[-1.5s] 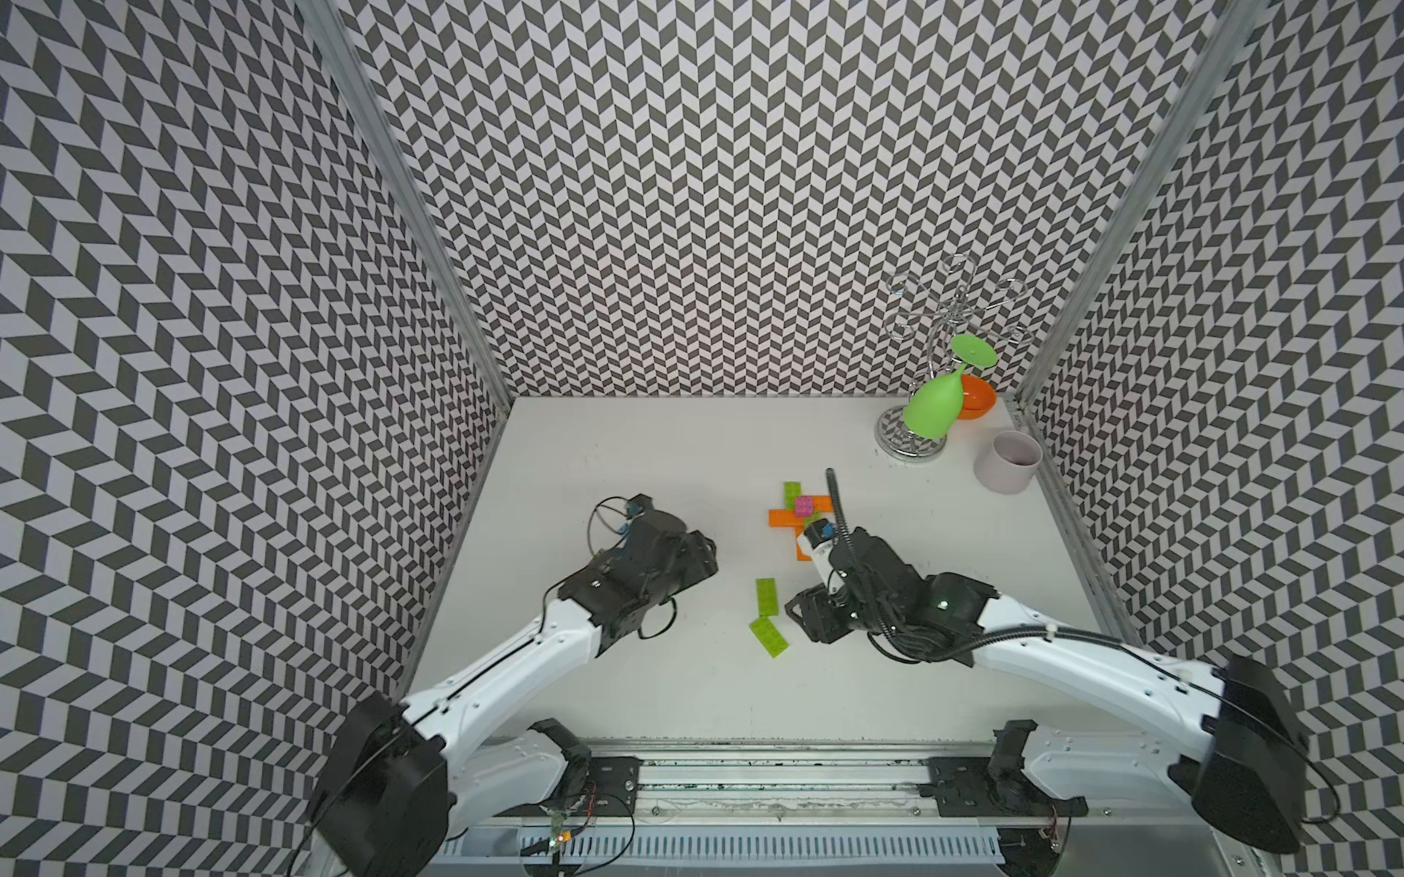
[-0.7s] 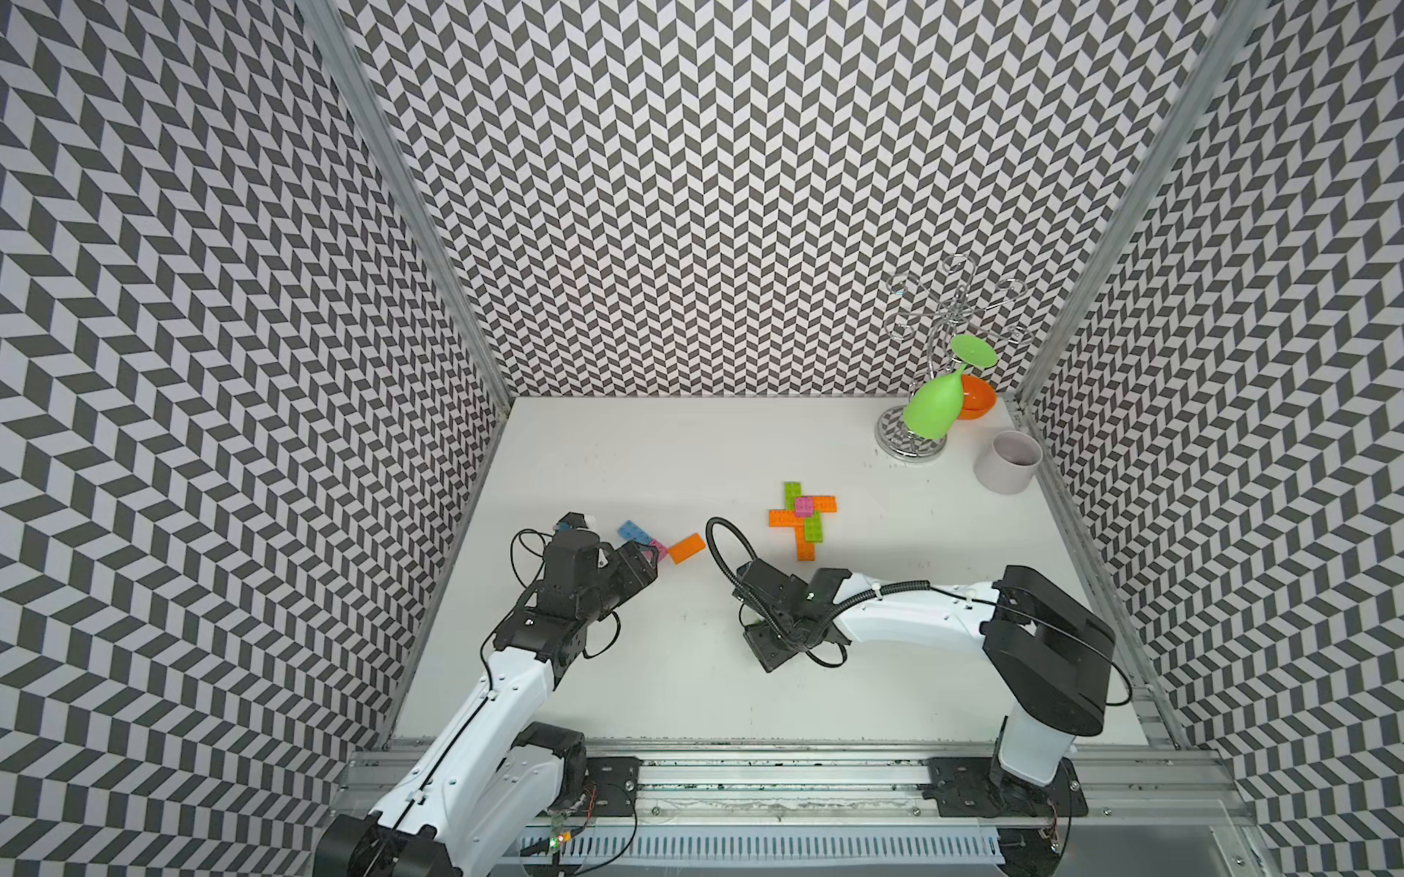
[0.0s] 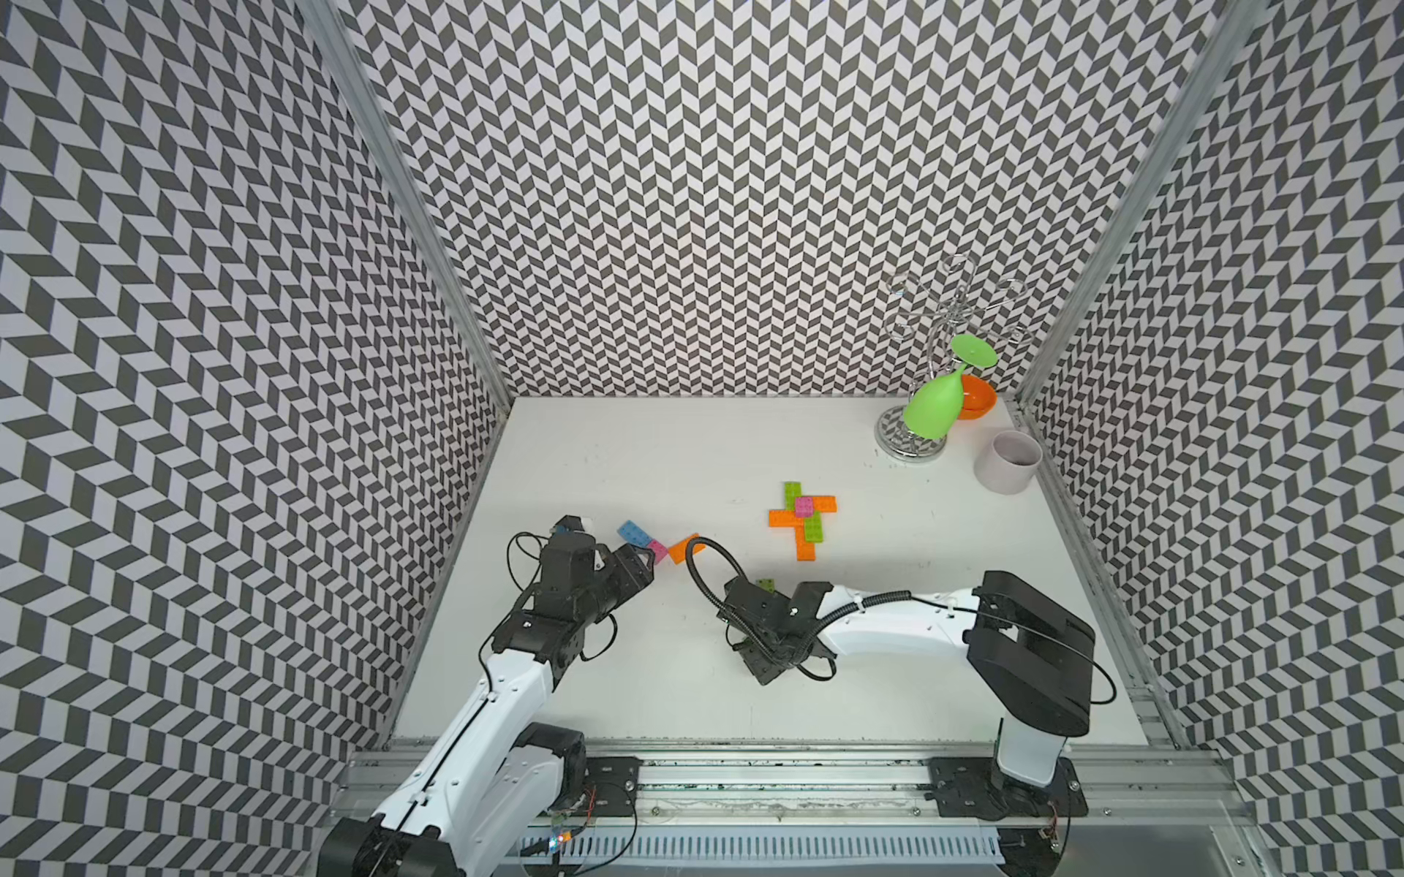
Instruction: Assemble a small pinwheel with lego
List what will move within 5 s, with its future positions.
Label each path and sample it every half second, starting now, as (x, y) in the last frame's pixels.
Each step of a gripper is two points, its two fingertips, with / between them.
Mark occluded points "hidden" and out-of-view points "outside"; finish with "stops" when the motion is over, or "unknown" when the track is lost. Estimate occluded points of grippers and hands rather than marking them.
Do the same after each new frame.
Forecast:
left gripper: (654, 574)/(645, 550) (652, 574)/(644, 550) (650, 574)/(643, 550) (650, 572)/(645, 549) (651, 567)/(649, 546) (663, 563)/(664, 543) (692, 561)/(693, 541) (717, 562)/(718, 542) (713, 574)/(712, 553) (670, 569)/(674, 543) (627, 564)/(637, 532)
right gripper: (741, 647)/(763, 677) (745, 645)/(768, 667) (748, 643)/(772, 657) (753, 635)/(777, 642) (759, 616)/(784, 620) (773, 597)/(794, 604) (798, 576)/(811, 595) (814, 559)/(822, 587) (791, 560)/(803, 584) (753, 567)/(771, 576) (714, 573)/(739, 568)

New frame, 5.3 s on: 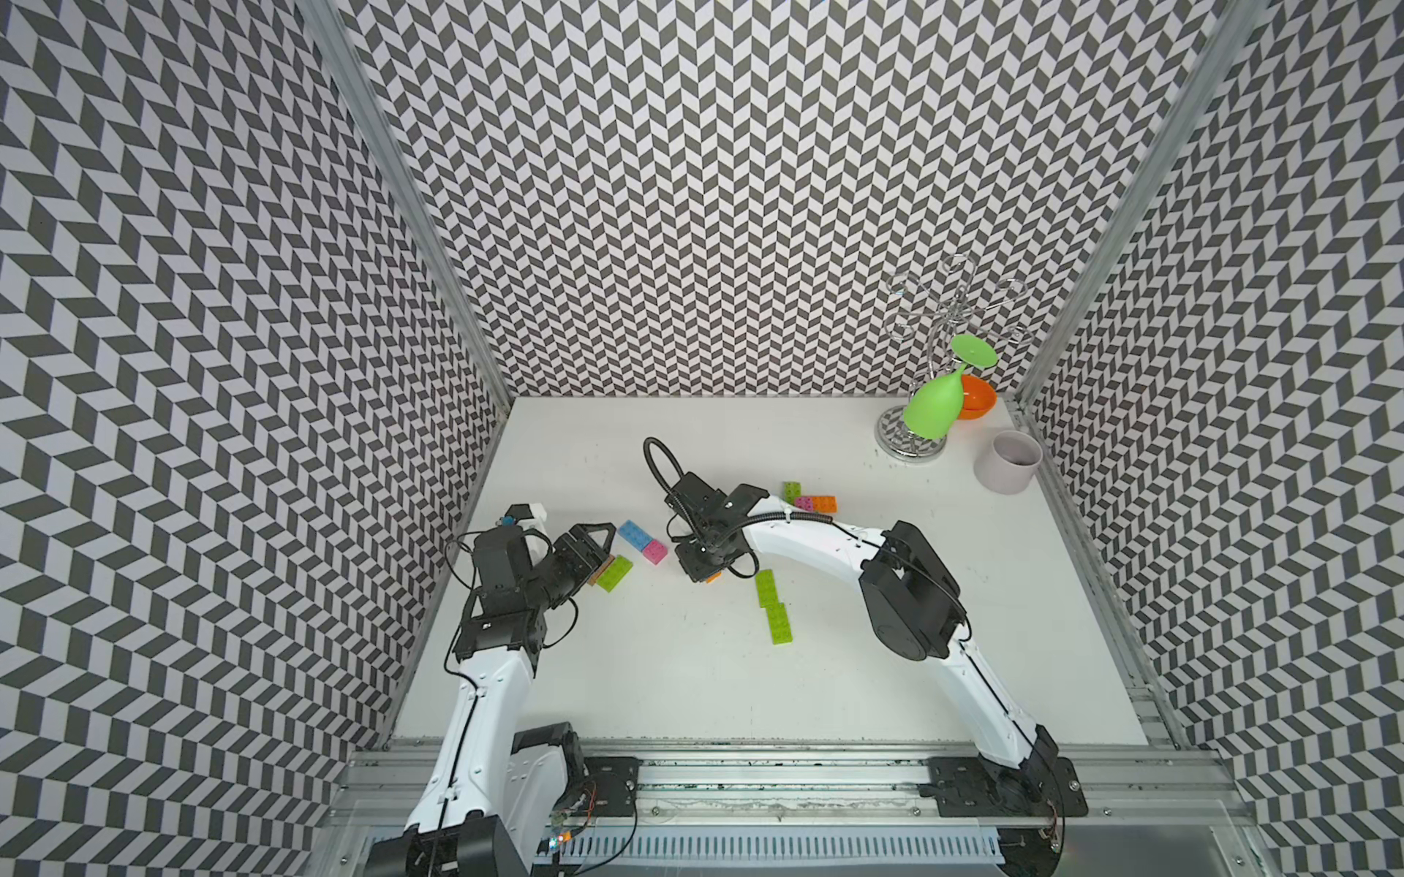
orange lego brick: (709, 570) (709, 571) (709, 573) (708, 578) (705, 583) (707, 583) (709, 584) (711, 585) (711, 585) (720, 584) (753, 586)
left gripper: (601, 561)/(614, 526) (601, 561)/(614, 526) (601, 561)/(614, 526) (608, 563)/(621, 528) (631, 568)/(642, 535) (612, 570)/(623, 537) (611, 570)/(623, 537) (607, 570)/(620, 537) (601, 570)/(614, 539) (606, 572)/(619, 541) (646, 581)/(659, 553)
right gripper: (691, 577)/(720, 563) (691, 579)/(720, 566) (691, 582)/(720, 569) (696, 586)/(725, 571) (705, 579)/(733, 567) (689, 583)/(718, 572) (691, 591)/(720, 580) (693, 597)/(722, 583) (693, 598)/(722, 583) (703, 594)/(731, 581) (737, 593)/(765, 583)

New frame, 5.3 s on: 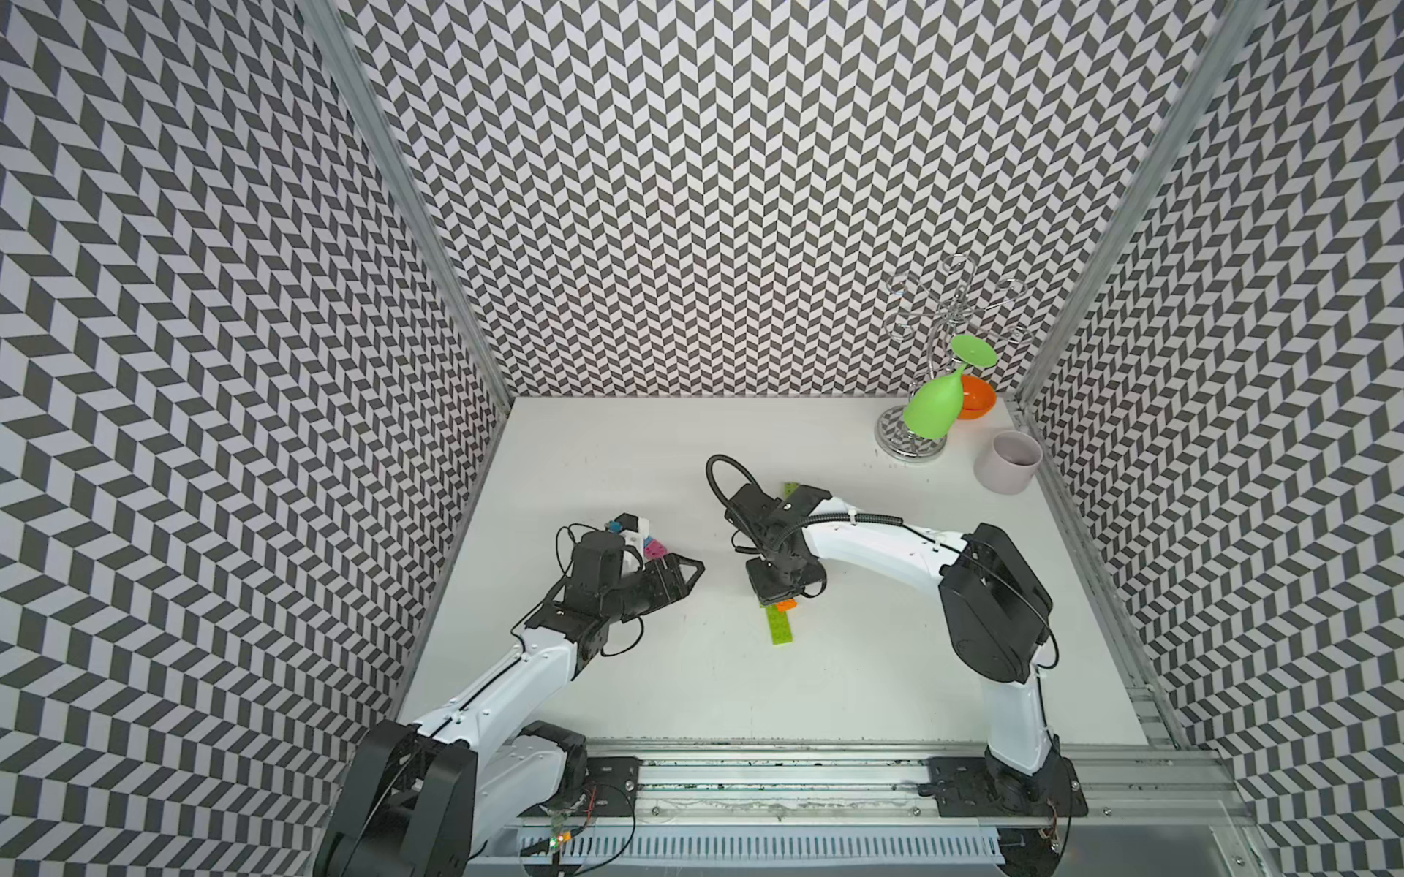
left gripper: (691, 590)/(704, 566) (694, 593)/(707, 568) (703, 596)/(716, 573) (721, 601)/(735, 580) (735, 605)/(750, 585) (735, 605)/(750, 585) (735, 605)/(750, 585) (731, 605)/(746, 585) stops

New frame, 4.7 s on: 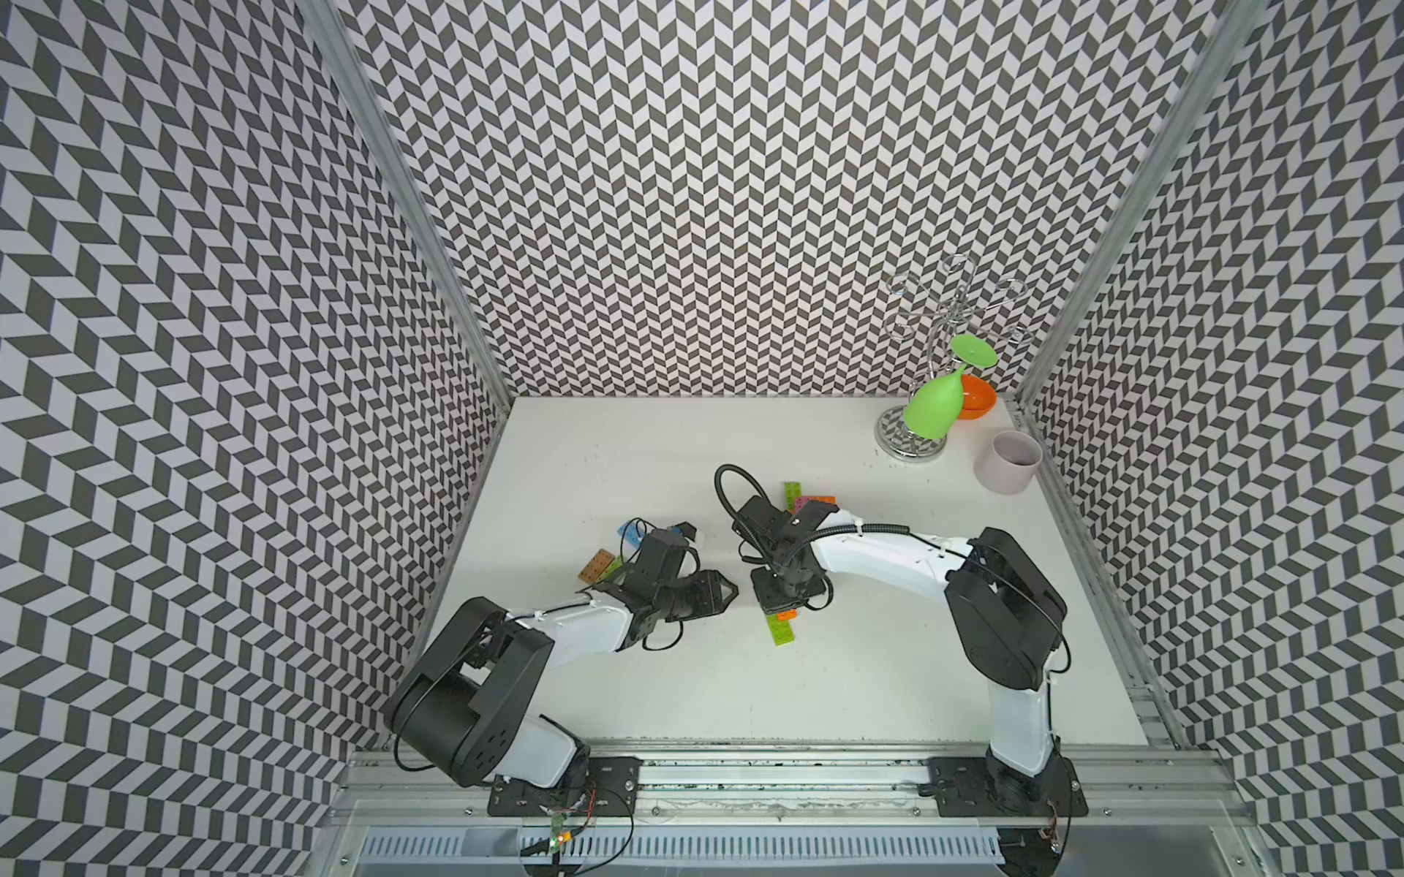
lime green lego brick: (779, 625) (779, 625) (787, 631) (806, 644) (793, 640) stops
orange lego brick: (783, 603) (781, 601) (791, 607) (806, 620) stops
blue lego brick: (636, 535) (636, 535) (636, 535) (636, 535) hidden (636, 535) (643, 541) (676, 572) (702, 596) stops
small pink lego brick: hidden hidden hidden hidden hidden (656, 553) (663, 558) (701, 585) (731, 607) stops
lime green lego brick: (614, 572) (614, 572) hidden hidden hidden (614, 572) (614, 572) hidden hidden (614, 572) (648, 583)
brown lego brick: (594, 568) (594, 568) (594, 568) (594, 568) (594, 568) hidden (594, 568) hidden hidden (594, 568) (630, 589)
left gripper: (722, 610)/(737, 590) (724, 610)/(739, 590) (718, 603)/(733, 582) (715, 605)/(731, 583) (697, 597)/(710, 575) (642, 562)/(651, 544) (635, 541)/(651, 526) (664, 569)/(681, 558) (674, 589)/(692, 579) (610, 575)/(629, 555) (628, 597)/(645, 578)
right gripper: (766, 610)/(796, 601) (763, 607)/(794, 599) (774, 616)/(804, 605) (789, 626)/(819, 615) (780, 615)/(810, 608) (791, 573)/(805, 587) (804, 576)/(817, 594) (811, 574)/(824, 593) (814, 573)/(829, 593) (801, 576)/(825, 596) (774, 575)/(802, 593)

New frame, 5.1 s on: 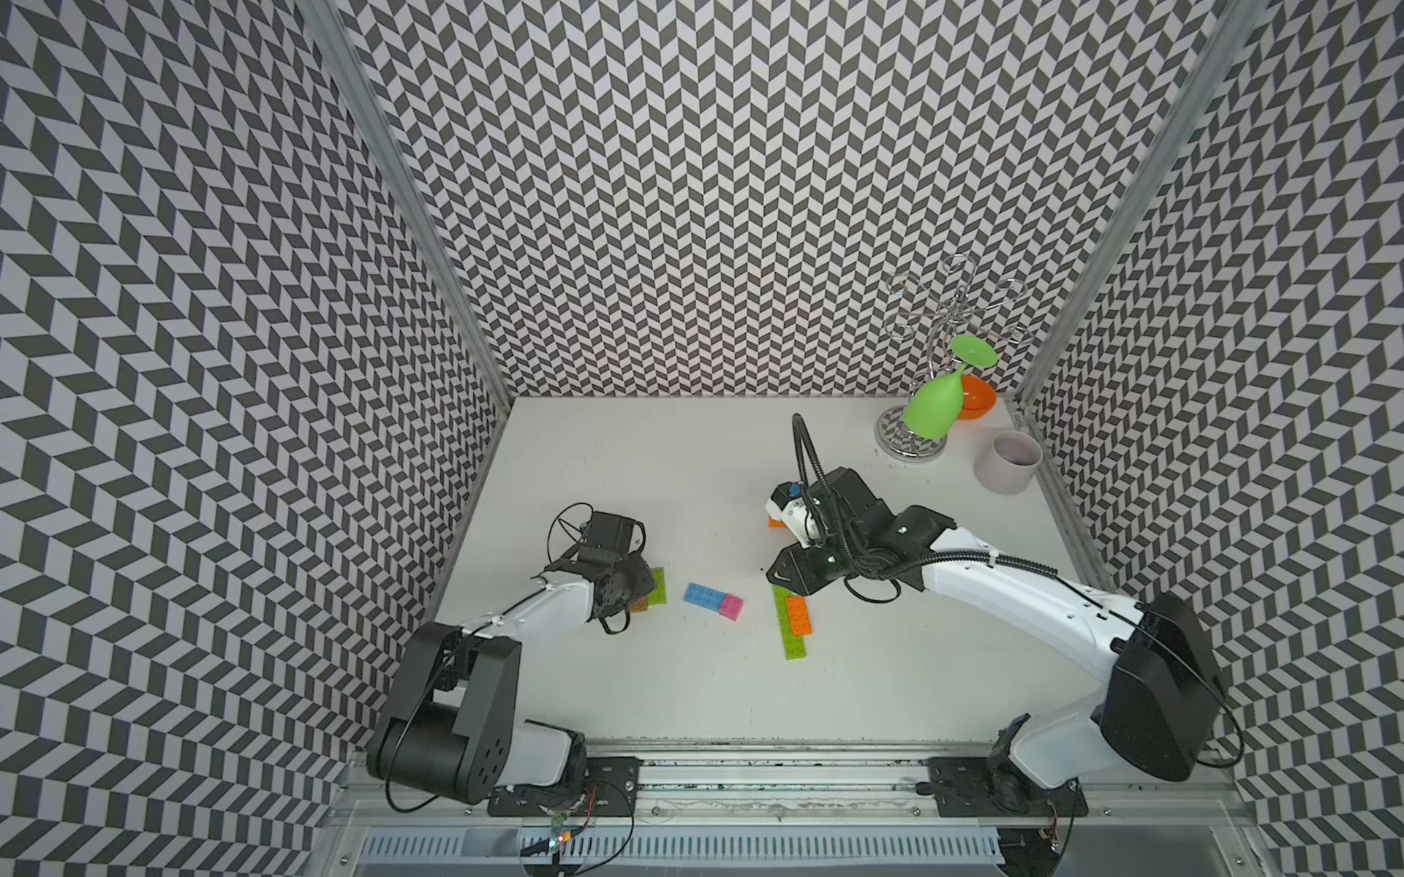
blue lego brick: (702, 596) (702, 596) (702, 597) (703, 598) (704, 599) (702, 605) (724, 669) (738, 677) hidden hidden hidden
left gripper: (636, 603)/(652, 585) (625, 582)/(638, 555) (618, 572)/(629, 539) (616, 575)/(628, 543) (614, 579)/(627, 546) (614, 579)/(627, 546) (612, 579)/(625, 544) (642, 587)/(656, 559) stops
right gripper: (768, 574)/(796, 592) (727, 580)/(751, 600) (699, 584)/(721, 604) (691, 586)/(713, 602) (684, 589)/(706, 602) (680, 599)/(706, 607) (702, 667)/(728, 664) (719, 668)/(747, 668) (712, 683)/(741, 681) stops

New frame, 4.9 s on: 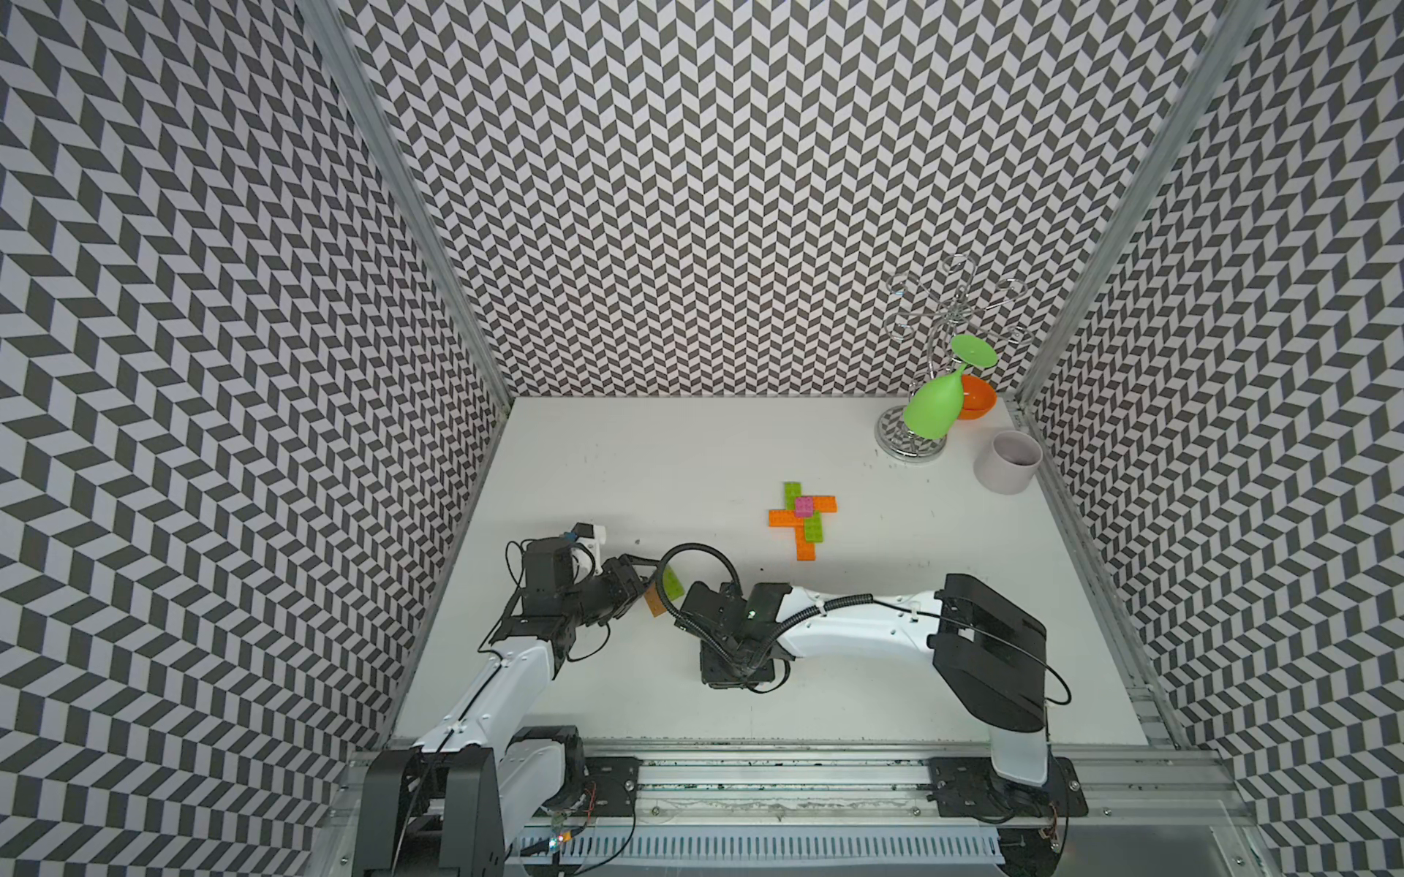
left gripper: (643, 590)/(660, 563) (642, 591)/(659, 565) (641, 592)/(658, 566) (657, 595)/(673, 570) (673, 599)/(689, 574) (713, 590)/(731, 568) stops
right gripper: (709, 682)/(739, 682) (703, 684)/(735, 684) (698, 686)/(731, 686) (715, 646)/(746, 645) (733, 605)/(761, 603) (768, 579)/(796, 572) (772, 585)/(802, 578) stops

